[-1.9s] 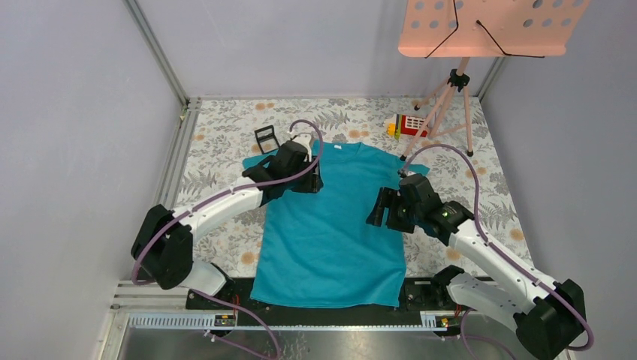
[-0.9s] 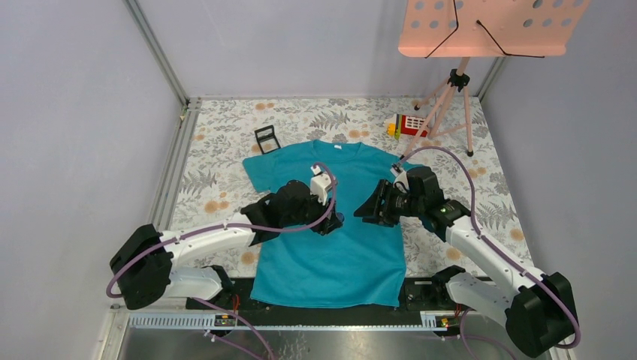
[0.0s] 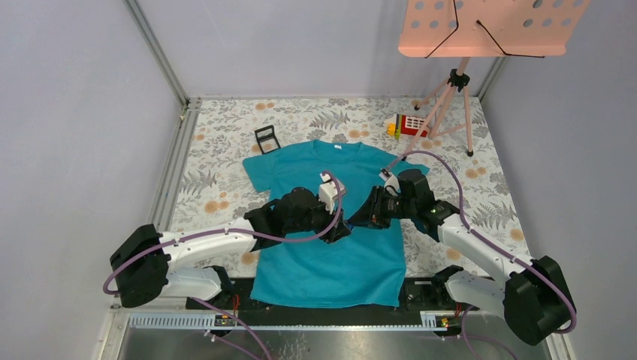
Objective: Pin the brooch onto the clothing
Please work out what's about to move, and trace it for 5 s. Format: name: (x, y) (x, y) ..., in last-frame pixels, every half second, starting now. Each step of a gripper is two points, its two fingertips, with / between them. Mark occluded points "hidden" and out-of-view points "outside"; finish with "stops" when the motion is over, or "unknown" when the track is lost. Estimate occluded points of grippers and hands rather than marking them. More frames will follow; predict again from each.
round brooch: (347, 226) (349, 226) (348, 223) (347, 218) (347, 213) (347, 210) (347, 211) (345, 213) hidden hidden hidden
robot's left gripper: (343, 222)/(350, 231) (344, 222)/(353, 233) (338, 211)/(356, 231) (322, 202)/(340, 216) (334, 203)/(342, 216) (343, 213)/(345, 219) (351, 217)/(352, 219) (350, 218)/(350, 219) (338, 213)/(339, 215) (341, 197)/(342, 199) (342, 199)/(343, 200)
robot's right gripper: (349, 221)/(351, 223) (350, 225)/(350, 225) (350, 222)/(350, 222) (352, 210)/(352, 210) (352, 206)/(352, 206) (352, 206)/(352, 206) (351, 208)/(351, 208) (351, 209)/(352, 207) (360, 203)/(372, 206) (361, 200)/(369, 211) (359, 198)/(364, 212)

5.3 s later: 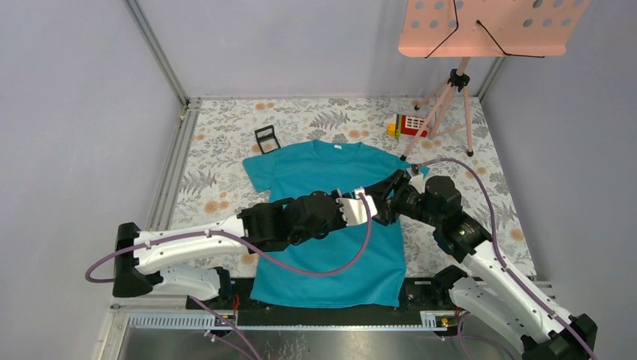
round brooch: hidden hidden hidden (367, 195) (377, 188) (376, 185) (376, 185) (376, 186) (371, 187) (363, 199) (359, 222)
robot's left gripper: (345, 204)/(346, 205) (342, 206)/(343, 208) (337, 198)/(347, 228) (329, 198)/(350, 230) (350, 189)/(363, 201) (367, 195)/(371, 200) (374, 195)/(377, 197) (376, 194)/(378, 195) (377, 193)/(377, 193) (359, 203)/(359, 204) (358, 230)/(358, 230)
robot's right gripper: (354, 192)/(356, 205) (346, 201)/(346, 205) (350, 203)/(350, 203) (369, 191)/(369, 191) (383, 188)/(383, 188) (380, 180)/(380, 180) (381, 180)/(381, 180) (381, 181)/(381, 181) (379, 182)/(379, 182) (382, 195)/(387, 192) (368, 212)/(373, 209)

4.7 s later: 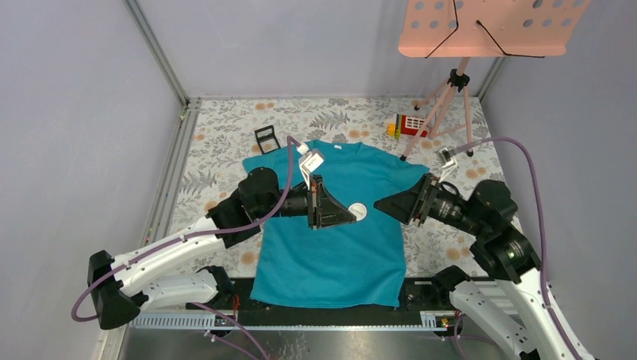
round brooch: (357, 212) (361, 226) (363, 226) (366, 224) (365, 216) (366, 216) (366, 218) (365, 219) (359, 215) (353, 201) (350, 198)
robot's left gripper: (356, 217)/(356, 217) (358, 231)/(358, 231) (361, 231)/(361, 231) (364, 229)/(364, 230) (362, 223)/(362, 229) (363, 219)/(363, 223) (364, 219)/(364, 222) (365, 221)/(365, 221) (353, 210)/(354, 211) (350, 201)/(350, 202) (348, 200)/(348, 200)
robot's right gripper: (374, 201)/(380, 199) (368, 215)/(370, 212) (365, 215)/(365, 214) (364, 216)/(364, 216) (365, 207)/(365, 207) (366, 209)/(366, 209) (365, 210)/(365, 210) (365, 211)/(365, 211) (370, 215)/(373, 210) (361, 197)/(365, 193) (353, 197)/(354, 196)

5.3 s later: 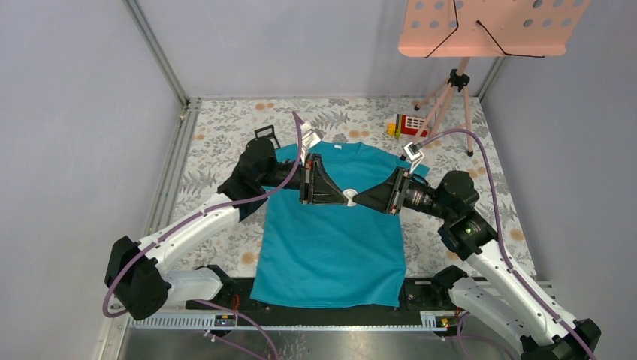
round brooch: (349, 197) (349, 197) (348, 197) (347, 198) (347, 200) (348, 200) (345, 193) (325, 178) (313, 172) stops
robot's left gripper: (348, 200)/(348, 200) (348, 200)/(348, 200) (347, 200)/(347, 201) (346, 204)/(346, 204) (345, 204)/(345, 205) (346, 203)/(346, 203) (343, 197)/(344, 197) (323, 176)/(324, 176) (312, 173)/(312, 173) stops
robot's right gripper: (353, 197)/(354, 196) (349, 200)/(350, 199) (349, 199)/(349, 198) (346, 201)/(347, 202) (346, 202)/(347, 203) (348, 201)/(350, 201) (358, 198)/(365, 196) (366, 186)/(386, 189) (365, 184)/(384, 189) (356, 175)/(373, 176) (361, 181)/(374, 182)

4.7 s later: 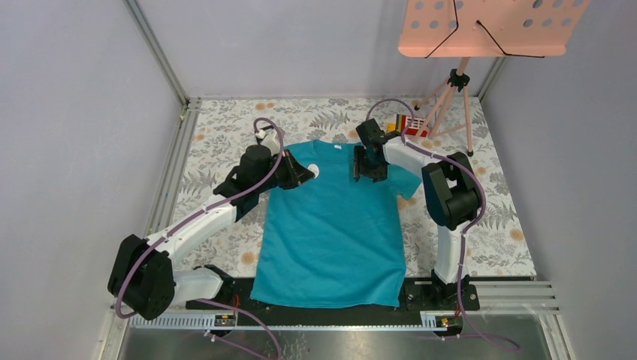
round brooch: (313, 171) (314, 171) (315, 174) (315, 176) (327, 183) (336, 177) (340, 174) (342, 175) (344, 177) (349, 179) (350, 180)
robot's left gripper: (313, 174)/(313, 174) (315, 175)/(315, 174) (314, 177)/(315, 177) (315, 178)/(315, 178) (327, 186)/(328, 186) (337, 180)/(338, 180) (341, 177)/(342, 177) (342, 179)/(343, 179) (344, 180)/(345, 180) (350, 182)/(350, 182) (352, 184)/(353, 184)
robot's right gripper: (358, 180)/(374, 180) (361, 182)/(374, 182) (362, 184)/(370, 184) (368, 185)/(368, 185) stops

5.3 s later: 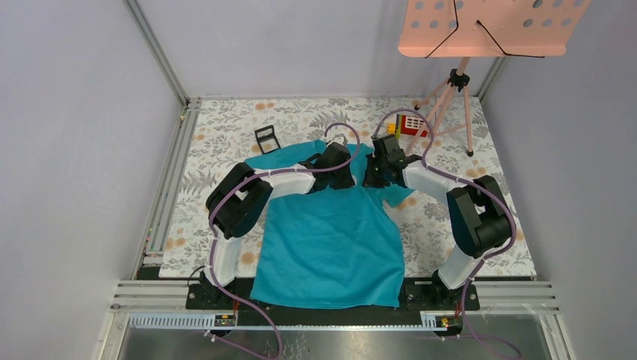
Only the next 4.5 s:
robot's right gripper: (364, 184)/(364, 184) (359, 181)/(359, 181) (358, 184)/(358, 184) (358, 188)/(358, 188) (357, 190)/(357, 190) (356, 192)/(356, 192) (355, 193)/(355, 193) (354, 193)/(354, 193) (358, 185)/(364, 187) (376, 187)/(387, 188)

